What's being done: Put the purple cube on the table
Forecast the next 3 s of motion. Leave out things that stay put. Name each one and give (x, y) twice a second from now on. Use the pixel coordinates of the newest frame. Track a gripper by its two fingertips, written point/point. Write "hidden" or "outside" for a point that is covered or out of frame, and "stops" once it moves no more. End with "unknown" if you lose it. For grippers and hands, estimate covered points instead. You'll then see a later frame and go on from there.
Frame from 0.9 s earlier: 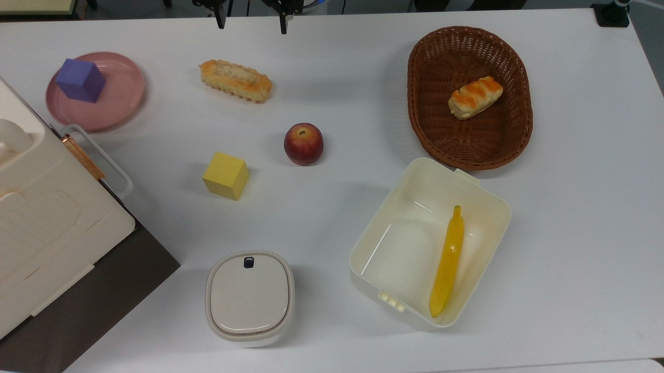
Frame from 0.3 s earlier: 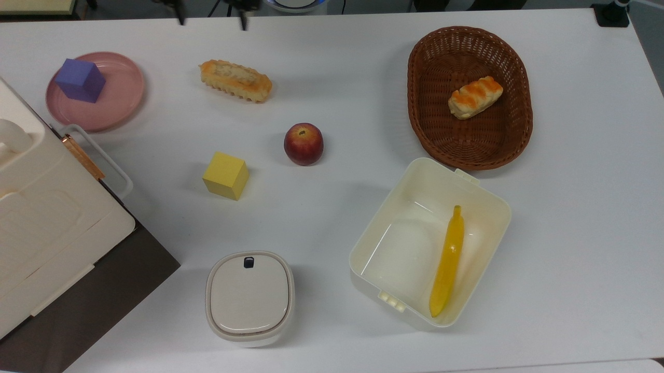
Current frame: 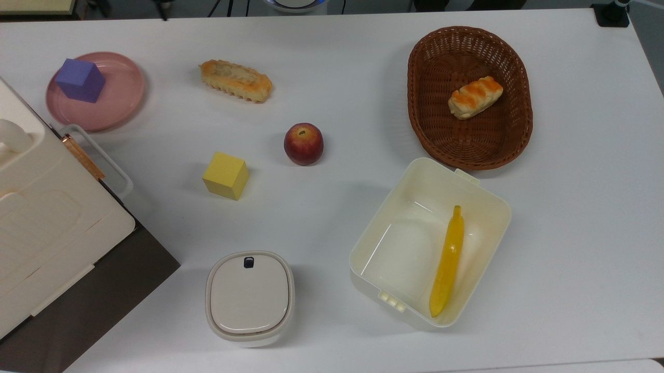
purple cube: (80, 80) (80, 80) (80, 80) (81, 80) (84, 84) (116, 106) (172, 136)
gripper: (112, 14)/(167, 18) (49, 40)/(97, 48) (46, 59)/(91, 67) (61, 70)/(104, 77) (72, 74)/(99, 78) (95, 92)/(124, 96) (169, 114)/(217, 120)

